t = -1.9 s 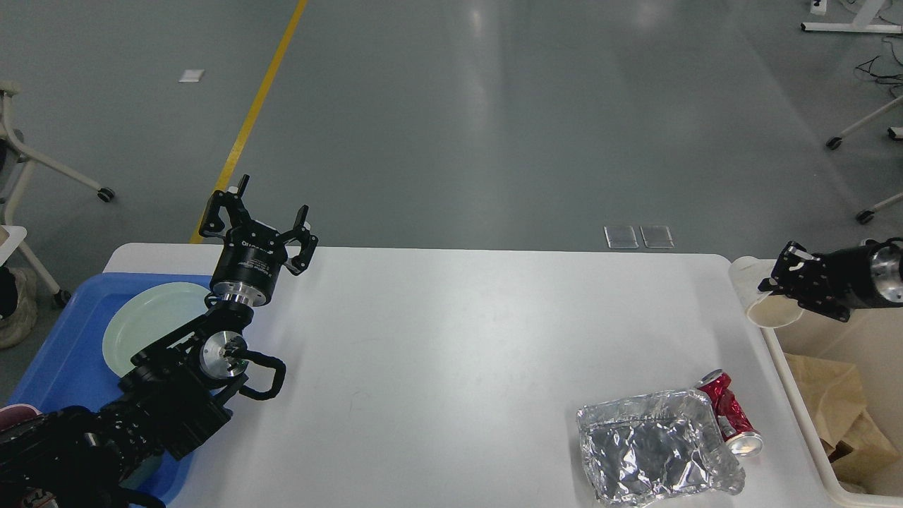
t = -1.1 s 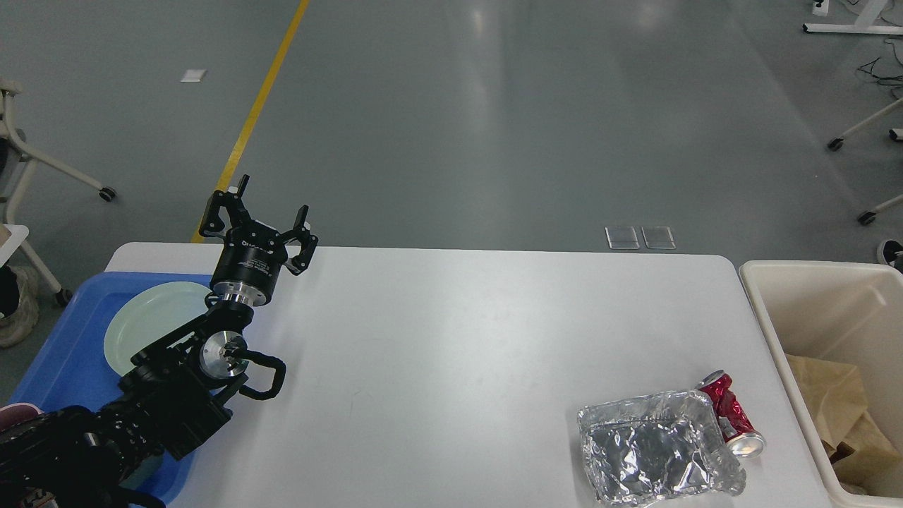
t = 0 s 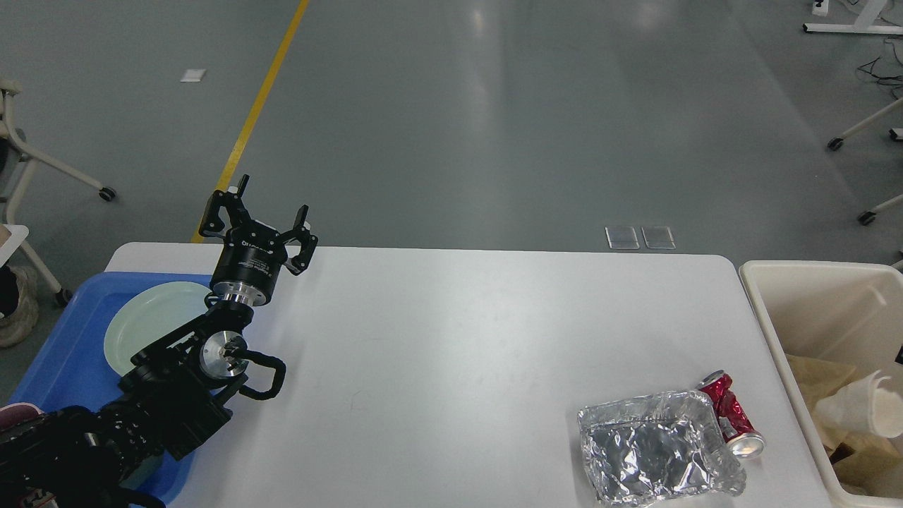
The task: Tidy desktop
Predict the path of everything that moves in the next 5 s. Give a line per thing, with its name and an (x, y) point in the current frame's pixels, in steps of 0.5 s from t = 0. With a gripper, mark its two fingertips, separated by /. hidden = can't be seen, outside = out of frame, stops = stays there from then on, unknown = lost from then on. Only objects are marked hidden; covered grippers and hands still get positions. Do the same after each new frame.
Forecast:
white paper cup: (859, 408) (866, 426) stops
aluminum foil tray: (657, 447) (657, 447) (657, 447) (657, 447) (657, 447) (657, 447) (657, 447) (657, 447) (657, 447) (660, 444) (681, 390)
robot's right gripper: outside (884, 350)/outside outside (831, 208)/outside (774, 290)/(848, 308) (732, 429)/(800, 453) (701, 424)/(760, 460) (692, 462)/(743, 505) (708, 460)/(740, 490) (729, 488)/(729, 488) (745, 460)/(745, 460)

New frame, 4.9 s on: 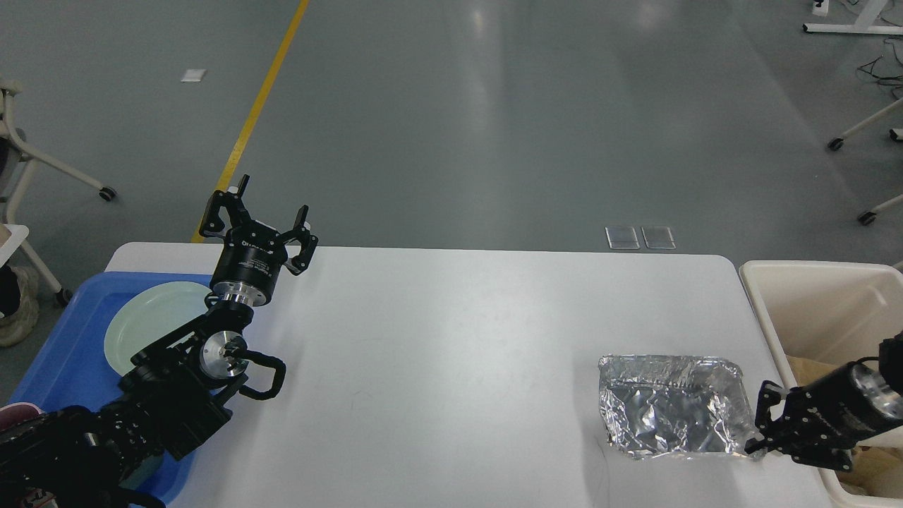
aluminum foil tray: (674, 406) (729, 256) (825, 186) (875, 243) (868, 296) (837, 340) (810, 363) stops
robot's right gripper: (743, 468)/(743, 468) (801, 317)/(801, 317) outside outside outside outside outside (849, 232)/outside (754, 305)/(814, 283) (690, 384)/(741, 363) (684, 391)/(735, 376)

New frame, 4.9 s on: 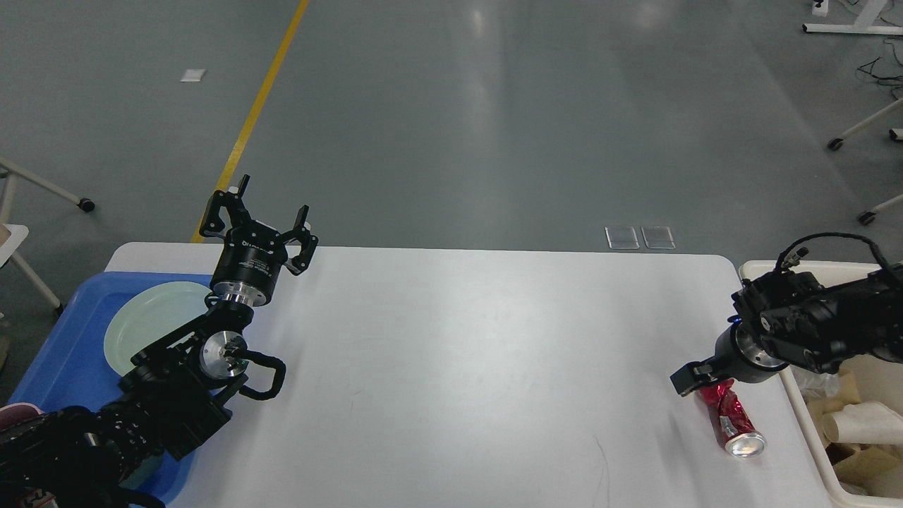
crushed red soda can: (729, 413) (730, 416) (730, 418) (745, 408) hidden hidden hidden hidden (872, 370) hidden hidden
robot's right gripper: (678, 393)/(729, 378) (703, 406)/(756, 393) (718, 398)/(726, 397) (723, 400)/(723, 400) (771, 297)/(771, 297) outside outside outside outside outside (833, 220)/(894, 252)

